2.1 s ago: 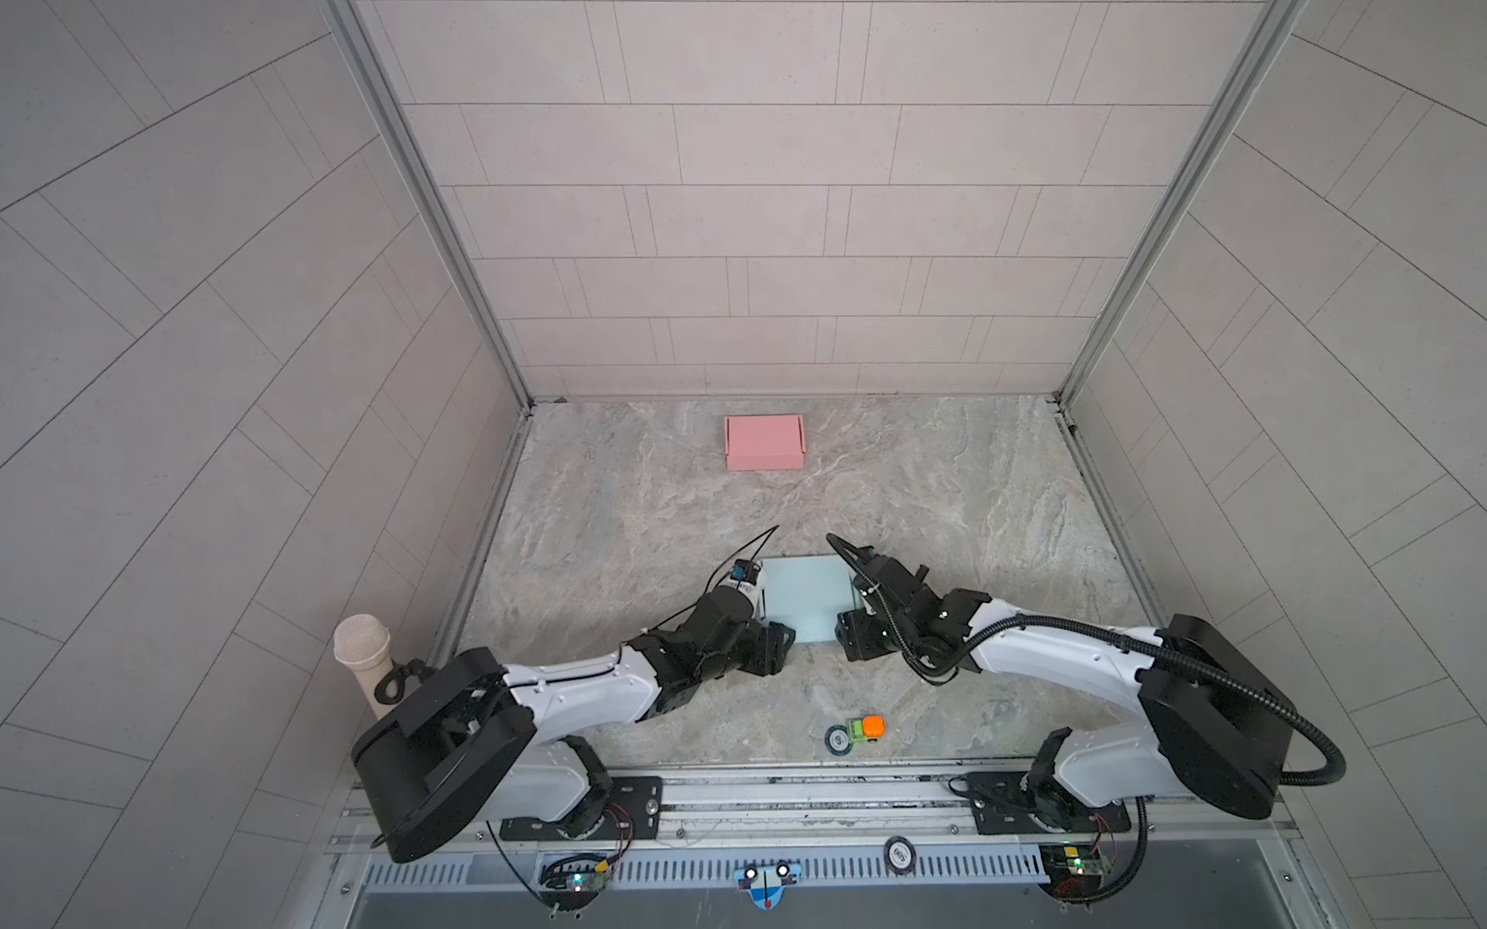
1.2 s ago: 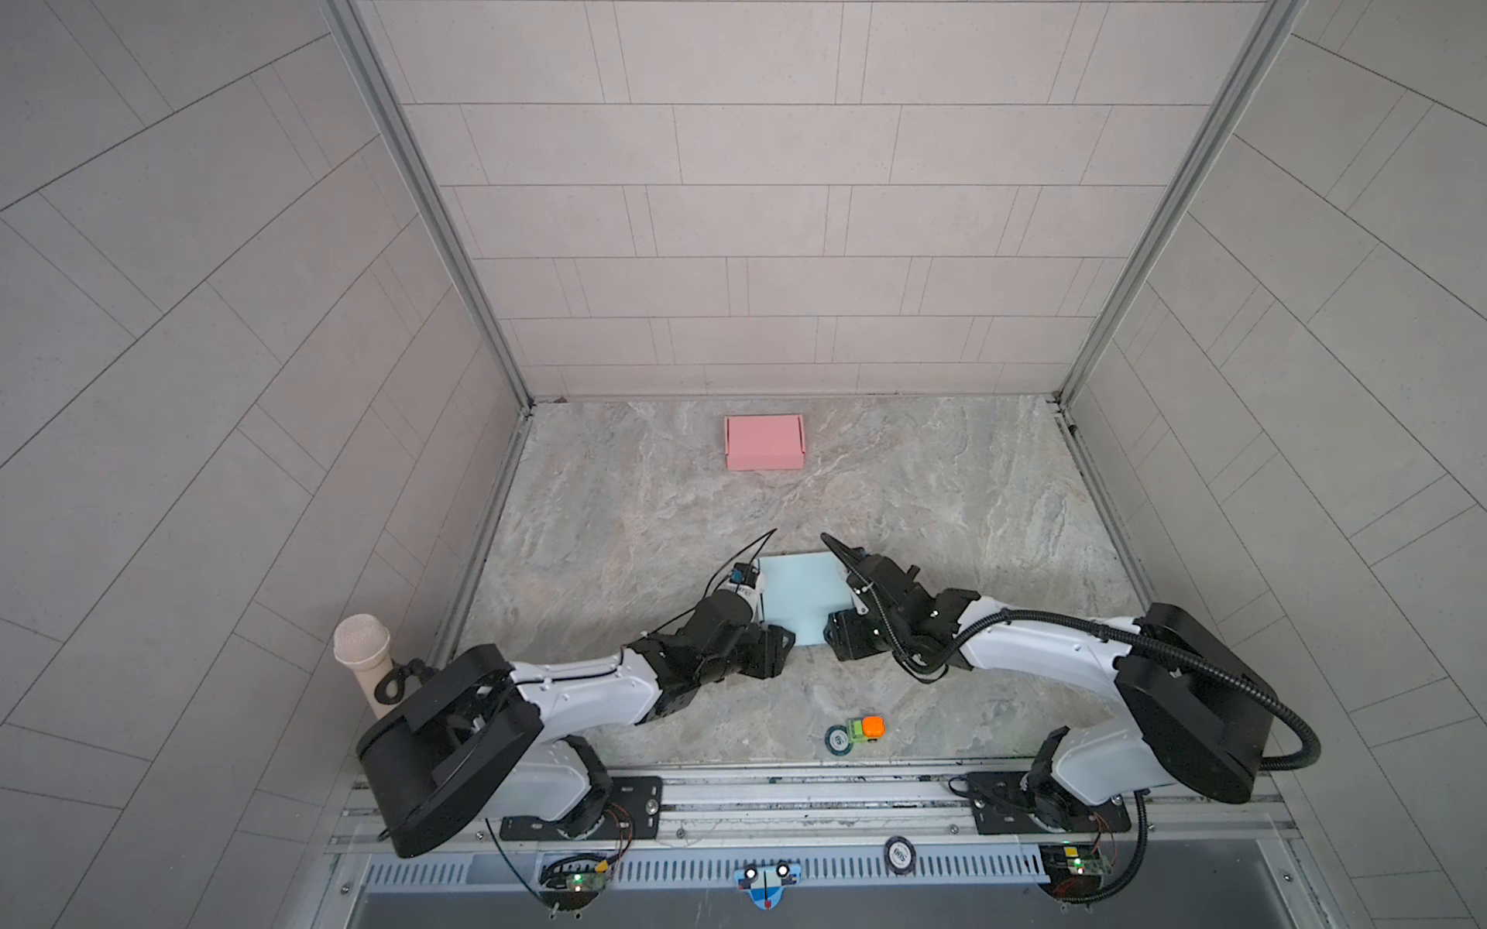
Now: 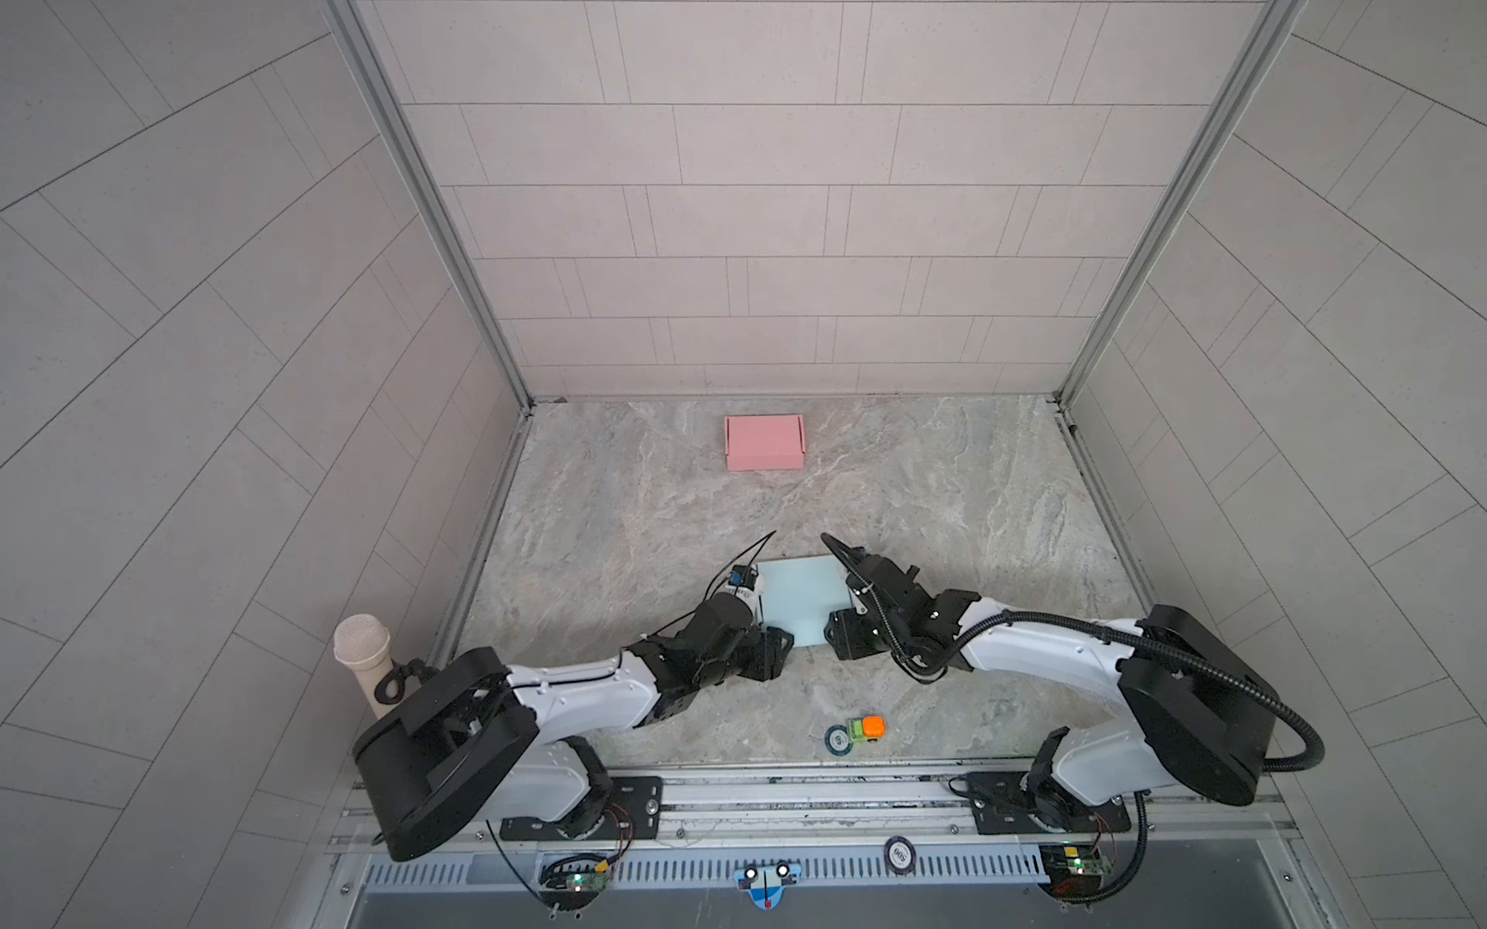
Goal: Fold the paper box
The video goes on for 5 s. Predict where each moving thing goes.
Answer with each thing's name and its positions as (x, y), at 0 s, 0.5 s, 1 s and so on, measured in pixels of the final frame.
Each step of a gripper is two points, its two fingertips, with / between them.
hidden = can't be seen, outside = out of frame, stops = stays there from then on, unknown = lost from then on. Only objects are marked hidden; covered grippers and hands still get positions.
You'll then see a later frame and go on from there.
right gripper: (822, 629)/(832, 615) (825, 629)/(832, 613) (825, 628)/(832, 613) (825, 627)/(832, 612) (825, 625)/(832, 611) (823, 623)/(832, 609) (834, 596)/(839, 581) (824, 577)/(828, 560) (815, 567)/(817, 550) (817, 566)/(819, 550) (829, 555)/(834, 539)

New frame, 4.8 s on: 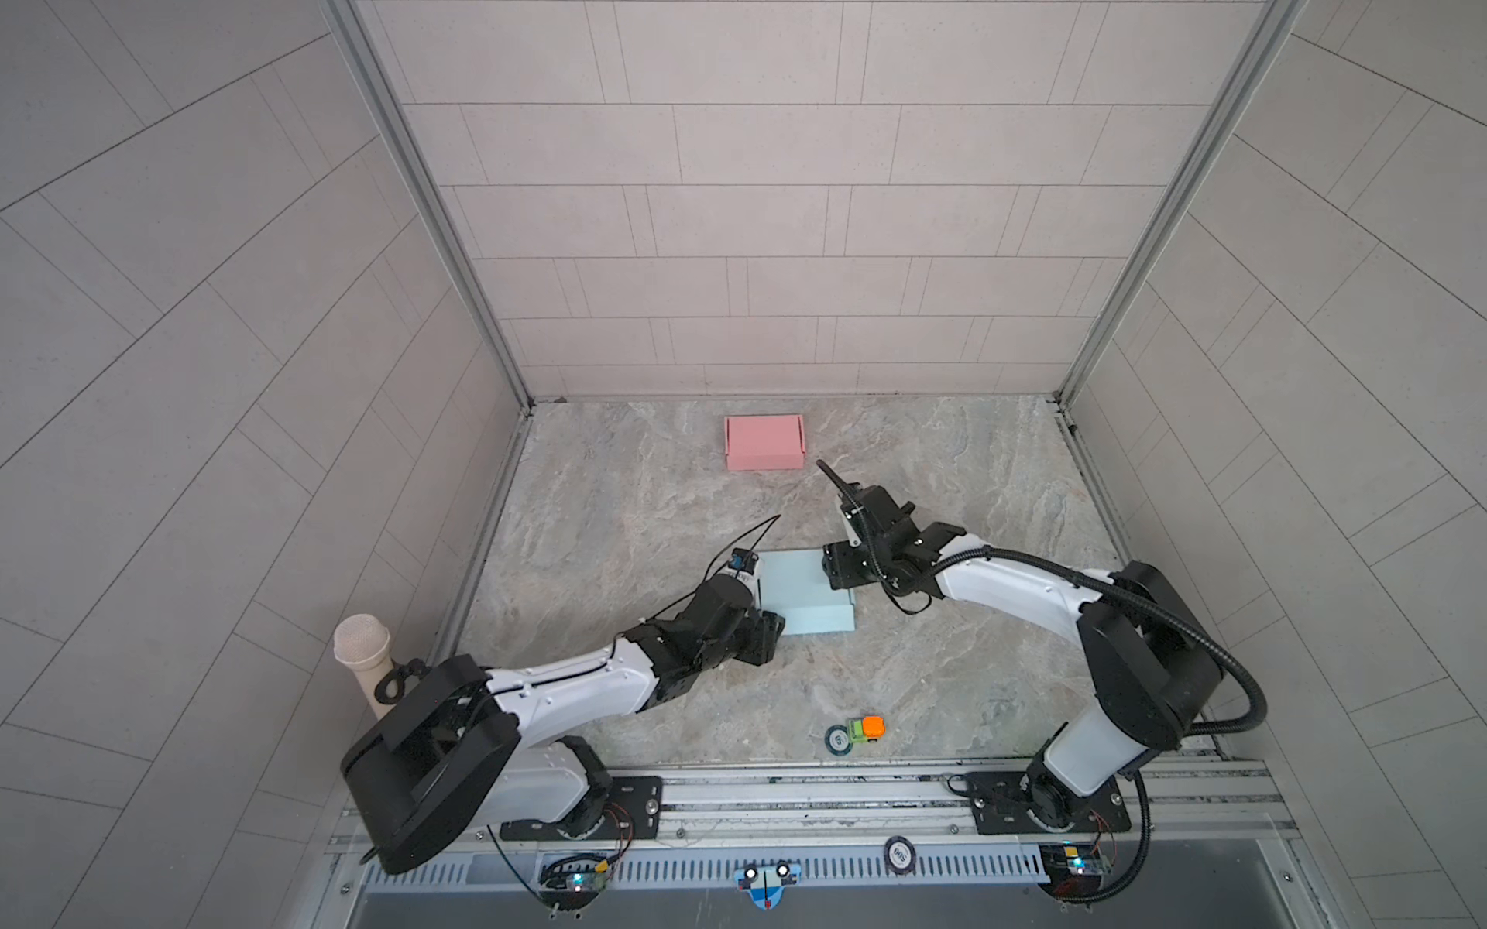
left gripper: (785, 618)/(778, 632) (787, 581)/(778, 595) (795, 538)/(786, 549) (808, 534)/(799, 543) (808, 534)/(799, 543) (810, 536)/(801, 545) (809, 535)/(800, 544) (807, 533)/(798, 543) (804, 533)/(794, 543) stops
right gripper: (822, 564)/(825, 548) (835, 584)/(841, 569) (840, 621)/(850, 607) (838, 621)/(847, 607) (832, 615)/(841, 602) (827, 614)/(836, 600) (828, 609)/(837, 595) (831, 605)/(840, 591) (835, 603)/(843, 589) stops

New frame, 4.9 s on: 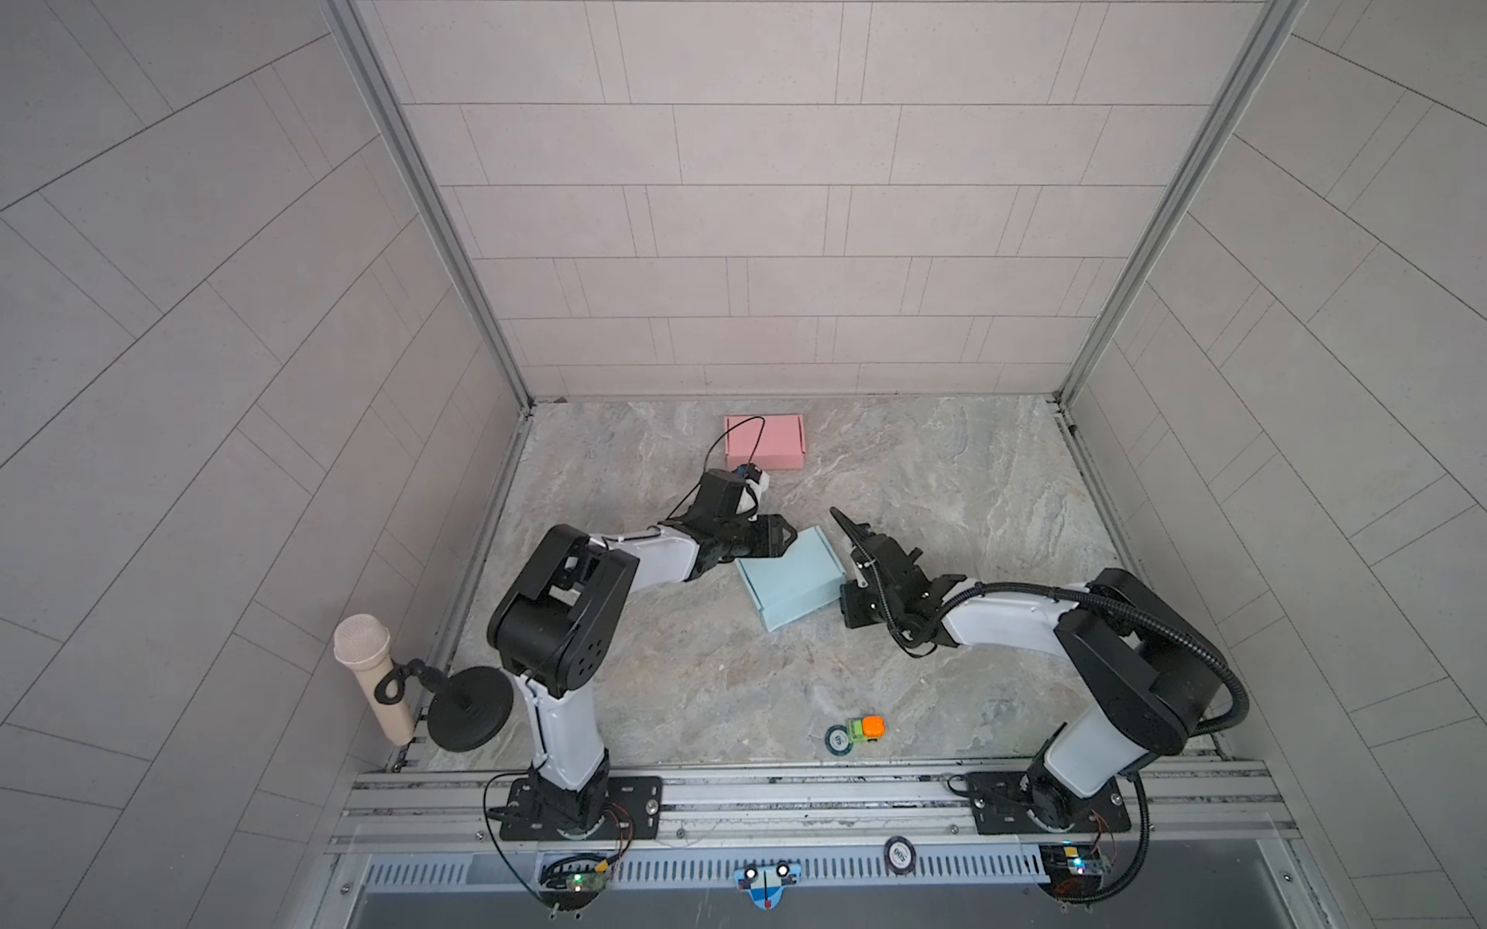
light blue paper box: (792, 578) (797, 585) (804, 592) (822, 605) stops
left gripper: (797, 534)/(788, 543) (790, 541)/(778, 553) (788, 564)/(776, 576) (810, 605)/(799, 616) (805, 620)/(794, 632) (803, 621)/(792, 634) (802, 625)/(790, 639) (811, 639)/(800, 653) stops
right gripper: (839, 599)/(846, 585) (862, 618)/(869, 604) (864, 622)/(871, 608) (857, 617)/(863, 603) (845, 612)/(851, 598) (848, 618)/(852, 603) (876, 636)/(881, 620) (866, 645)/(870, 629) (852, 644)/(857, 630) stops

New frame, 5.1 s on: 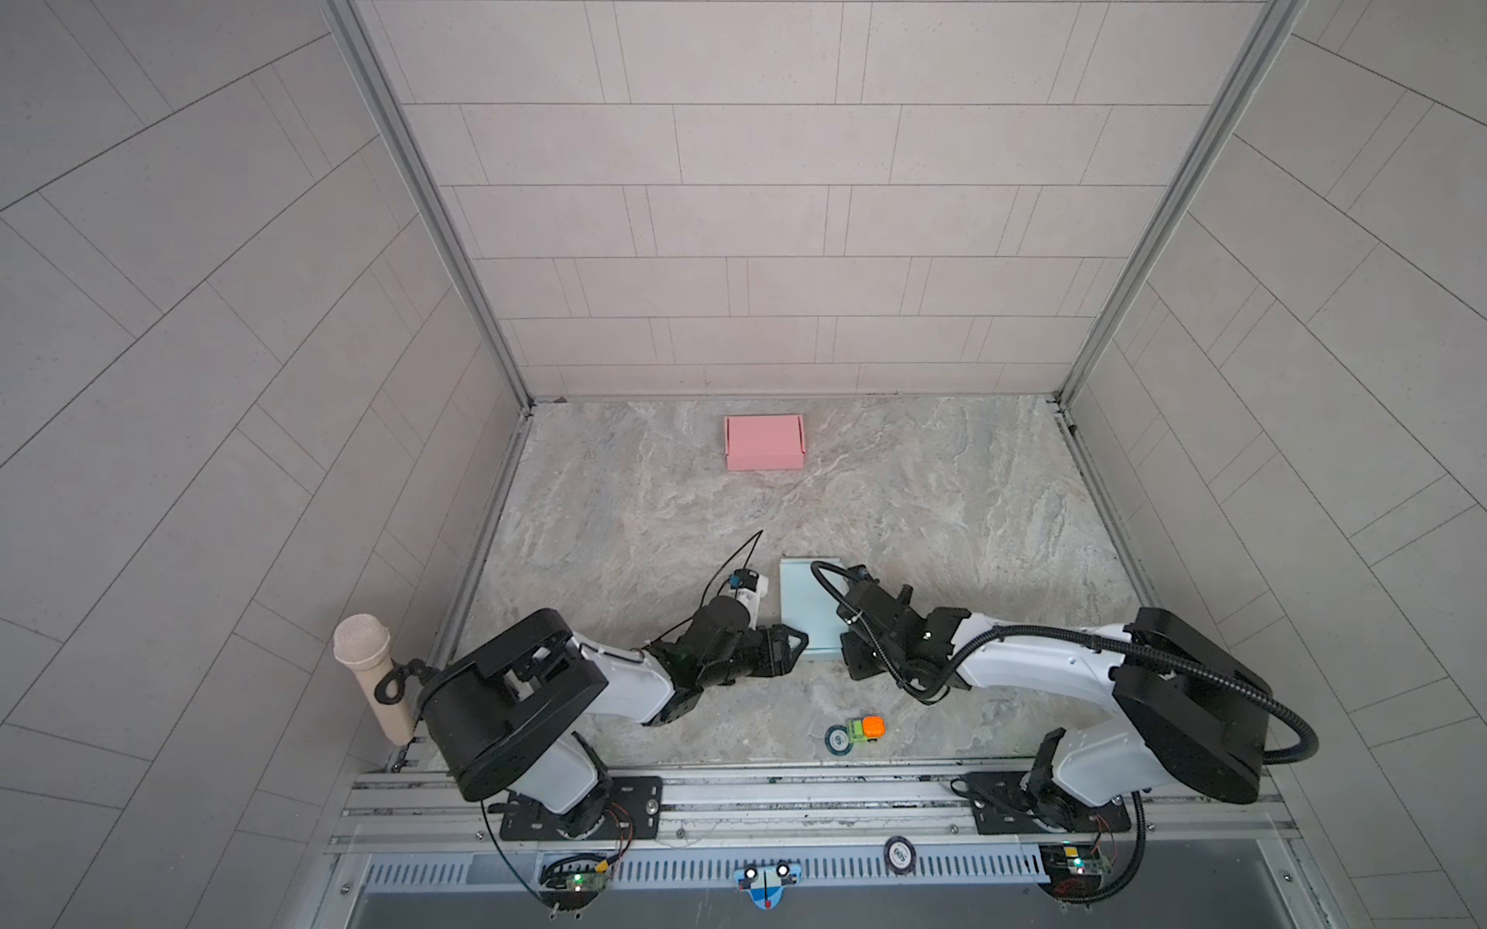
left gripper: (808, 636)/(799, 650) (810, 641)/(800, 655) (812, 646)/(801, 660) (813, 651)/(802, 665) (805, 640)/(793, 654) (801, 607)/(790, 620) (816, 584)/(807, 596) (819, 579)/(808, 591) (819, 577)/(808, 589) (815, 591)/(804, 602) (815, 612)/(804, 624)
right gripper: (841, 646)/(846, 632) (842, 653)/(847, 639) (843, 661)/(847, 647) (845, 668)/(849, 654) (859, 661)/(865, 647) (874, 628)/(880, 612) (864, 595)/(868, 579) (855, 586)/(860, 570) (852, 587)/(857, 571) (858, 609)/(864, 593) (851, 624)/(855, 608)

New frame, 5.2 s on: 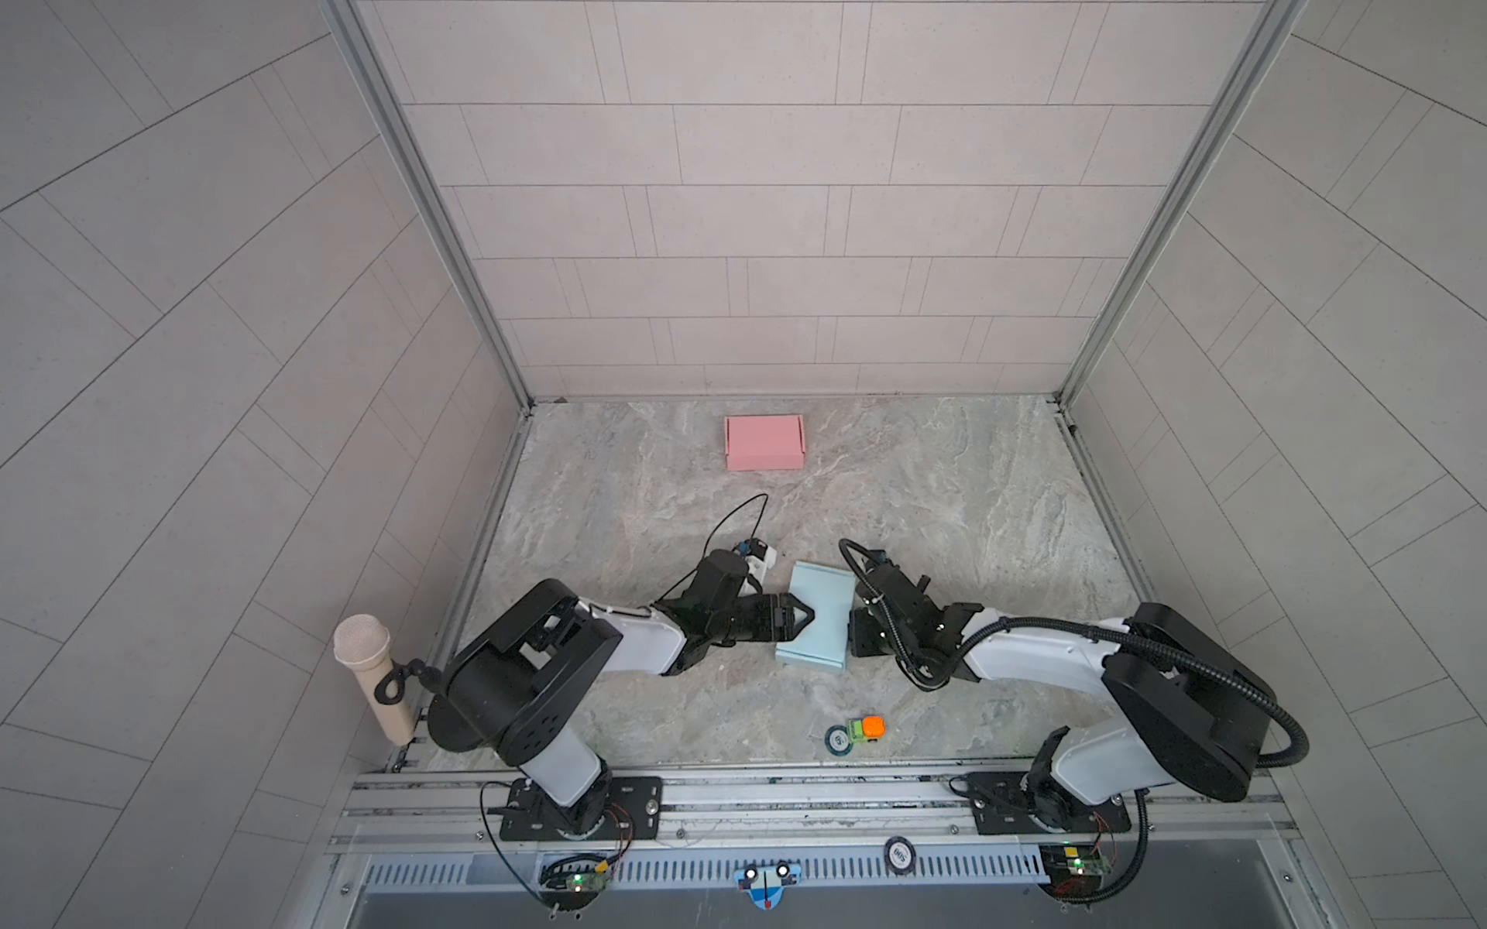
light blue paper box: (815, 613) (811, 613) (813, 612) (814, 611) (820, 608) (842, 594) (864, 581) (867, 571) stops
left gripper: (815, 613)/(804, 625) (802, 597)/(790, 611) (812, 623)/(801, 637) (823, 648)/(812, 664) (834, 662)/(823, 678) (847, 628)/(835, 642) (860, 595)/(848, 606) (860, 576)/(850, 588) (843, 574)/(836, 588) (798, 600)/(790, 620) (773, 609)/(764, 631)
right gripper: (848, 627)/(853, 611) (846, 625)/(853, 608) (830, 607)/(837, 590) (814, 590)/(821, 572) (808, 576)/(815, 557) (841, 576)/(847, 557) (874, 576)/(878, 557) (874, 569)/(881, 550) (885, 564)/(892, 550) (869, 604)/(876, 588) (857, 619)/(864, 602)

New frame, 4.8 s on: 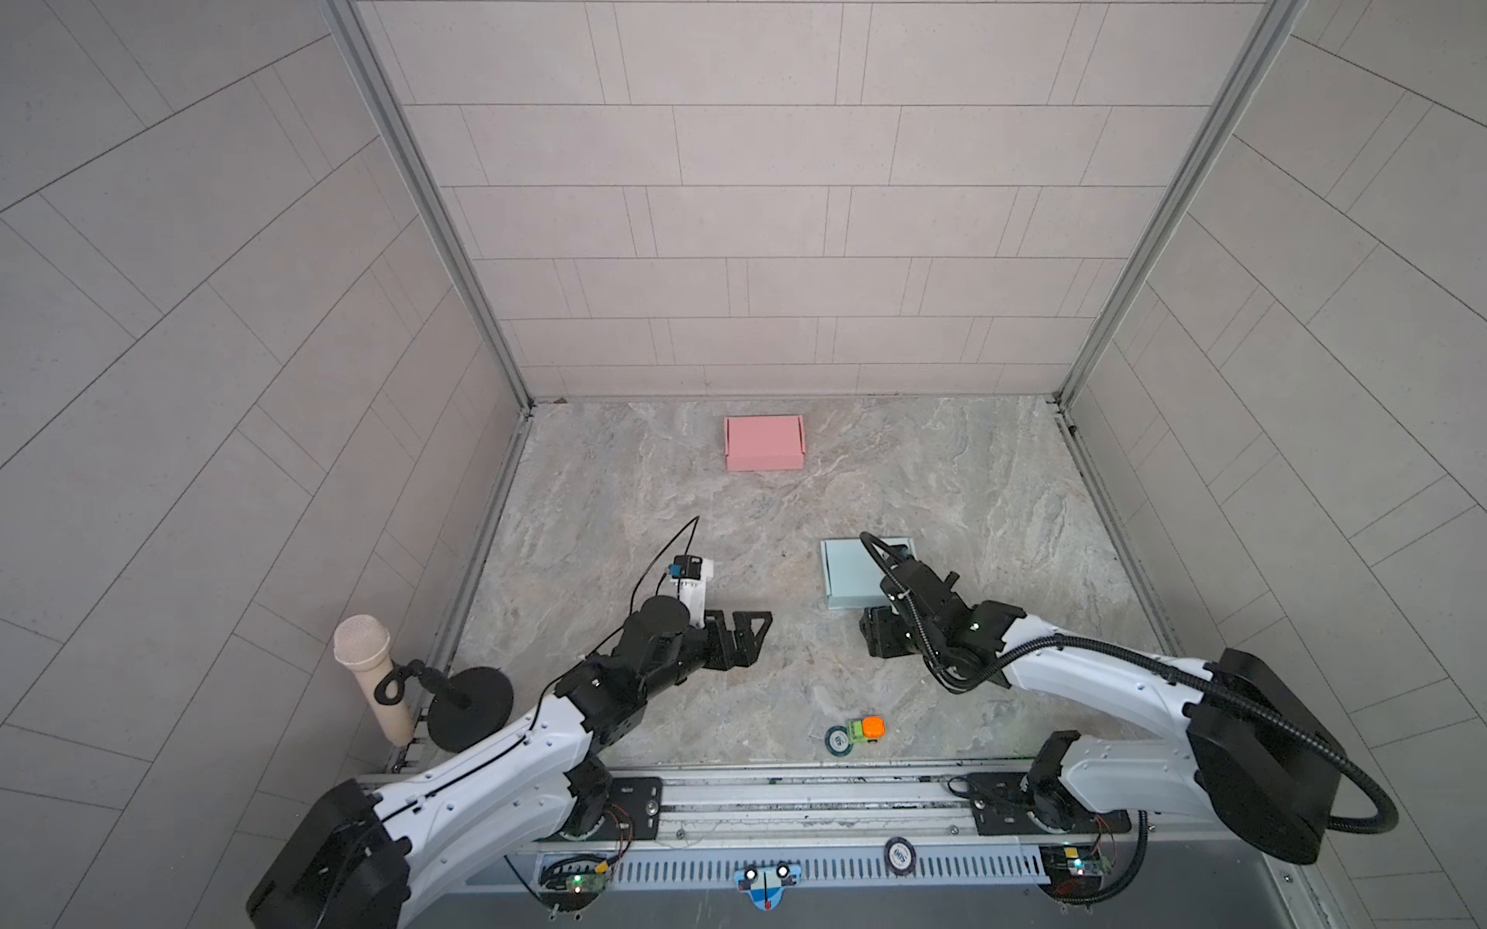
light blue paper box: (869, 571) (865, 558) (861, 545) (857, 532) (859, 516) (859, 500) (857, 489) (857, 487) (866, 484) (878, 481) (878, 471)
left gripper: (771, 615)/(762, 639) (775, 599)/(767, 620) (779, 583)/(771, 602) (783, 567)/(776, 583) (816, 522)/(810, 533) (834, 491)/(827, 500) (827, 476)/(820, 486) (825, 473)/(817, 484) (838, 472)/(828, 485) (846, 464)/(835, 479) (818, 456)/(808, 475)
right gripper: (860, 627)/(867, 611) (853, 606)/(860, 590) (847, 585)/(853, 569) (841, 564)/(846, 548) (840, 545)/(848, 529) (839, 529)/(848, 512) (840, 517)/(848, 502) (841, 512)/(848, 498) (842, 509)/(849, 495) (846, 505)/(853, 491) (859, 497)/(866, 480)

